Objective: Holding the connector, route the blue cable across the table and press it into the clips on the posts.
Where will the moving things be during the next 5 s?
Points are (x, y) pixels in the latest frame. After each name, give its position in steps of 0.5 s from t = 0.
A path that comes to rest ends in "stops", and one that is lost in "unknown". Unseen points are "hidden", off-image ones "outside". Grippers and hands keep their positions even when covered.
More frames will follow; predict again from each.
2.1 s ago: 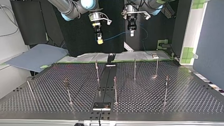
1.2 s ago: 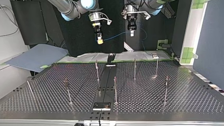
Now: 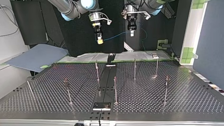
blue cable: (129, 32) (129, 32) (129, 32) (129, 32) (130, 31) (130, 31) (130, 31) (131, 31) (133, 32) (137, 39) (142, 47)
robot's left gripper: (132, 36) (132, 36) (132, 36) (132, 36) (132, 34) (132, 34) (132, 34) (131, 34) (136, 35) (141, 41) (150, 48)
robot's right gripper: (101, 42) (101, 42) (101, 42) (101, 42) (101, 42) (102, 41) (104, 40) (105, 40) (111, 47) (115, 56) (119, 59)

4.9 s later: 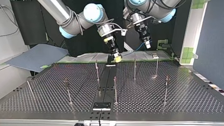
blue cable: (141, 46) (147, 51) (154, 55) (158, 61) (162, 67) (167, 73) (167, 77) (166, 77) (165, 77) (164, 80) (163, 83)
robot's left gripper: (148, 47) (159, 51) (172, 54) (175, 63) (180, 72) (189, 77) (186, 82) (182, 81) (181, 81) (181, 87) (179, 90)
robot's right gripper: (119, 59) (124, 61) (127, 65) (133, 68) (135, 73) (138, 80) (140, 84) (140, 82) (137, 83) (136, 85) (135, 92)

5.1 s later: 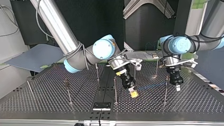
blue cable: (163, 84) (163, 83) (163, 82) (161, 82) (160, 82) (159, 83) (159, 83) (159, 84) (159, 85) (158, 84) (157, 83)
robot's left gripper: (179, 91) (180, 89) (178, 79) (170, 74) (171, 70) (169, 67) (160, 72) (148, 76) (138, 80) (144, 82) (149, 87)
robot's right gripper: (134, 92) (135, 92) (134, 86) (128, 82) (123, 82) (121, 83) (120, 83) (118, 84) (116, 83) (114, 84) (115, 84)

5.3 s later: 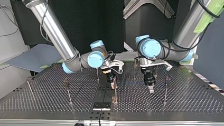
blue cable: (156, 82) (156, 82) (156, 79) (156, 76) (156, 73) (156, 71) (154, 70) (153, 71) (153, 74) (152, 75) (151, 76)
robot's left gripper: (151, 90) (149, 89) (148, 87) (149, 80) (149, 74) (146, 64) (144, 58) (140, 58) (142, 64) (143, 67) (144, 70)
robot's right gripper: (115, 84) (115, 84) (116, 84) (116, 78) (118, 72) (117, 68) (117, 62) (115, 65) (114, 68) (112, 69) (110, 71)

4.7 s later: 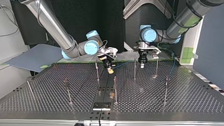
blue cable: (152, 76) (151, 76) (151, 76) (150, 77) (149, 77) (147, 77) (146, 77) stops
robot's left gripper: (142, 68) (145, 71) (145, 70) (145, 68) (144, 62) (140, 56) (133, 57) (123, 57) (123, 62) (123, 64) (124, 66)
robot's right gripper: (111, 70) (109, 72) (109, 73) (109, 73) (110, 72) (109, 72) (109, 71) (106, 71) stops

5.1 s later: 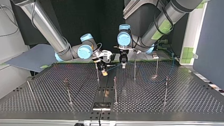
blue cable: (144, 77) (144, 77) (144, 77) (144, 77) (144, 76) (144, 76) (146, 73) (144, 70) (143, 72) (143, 75) (143, 77)
robot's left gripper: (123, 66) (123, 66) (123, 68) (124, 68) (124, 68) (123, 69) (124, 70) (126, 73) (124, 77) (126, 81) (127, 83)
robot's right gripper: (106, 72) (105, 72) (105, 72) (104, 72) (104, 73) (101, 76) (98, 77) (93, 80) (93, 81) (95, 82) (94, 84)

